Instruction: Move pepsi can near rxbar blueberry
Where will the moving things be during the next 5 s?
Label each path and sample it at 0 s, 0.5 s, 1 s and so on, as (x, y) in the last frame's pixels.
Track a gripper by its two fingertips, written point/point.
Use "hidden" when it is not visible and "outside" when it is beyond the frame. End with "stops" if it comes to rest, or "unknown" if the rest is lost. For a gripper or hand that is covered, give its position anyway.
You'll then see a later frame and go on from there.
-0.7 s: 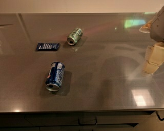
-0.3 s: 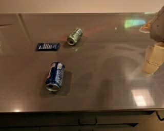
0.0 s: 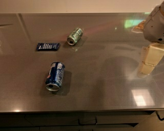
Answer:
blue pepsi can: (55, 77) (55, 77) (55, 77) (55, 77) (55, 77) (55, 77) (55, 77) (55, 77) (55, 77) (56, 76) (56, 73)
robot gripper: (132, 31)/(140, 77) (110, 32)/(125, 75) (90, 31)/(111, 71) (74, 33)/(101, 68) (62, 41)/(95, 71) (53, 53)/(93, 78) (47, 63)/(90, 85) (41, 68)/(85, 85) (40, 72)/(80, 84) (43, 73)/(75, 82) (47, 70)/(69, 76)

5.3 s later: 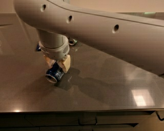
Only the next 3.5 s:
blue pepsi can: (57, 71) (57, 59) (57, 49) (58, 48) (59, 47) (60, 47) (61, 49) (62, 49)
robot gripper: (50, 67)/(65, 72) (51, 55)/(64, 62) (52, 45)/(62, 52) (54, 44)/(63, 51) (55, 43)/(63, 50) (57, 43)/(64, 50) (58, 45)/(65, 51) (58, 46)/(66, 53)

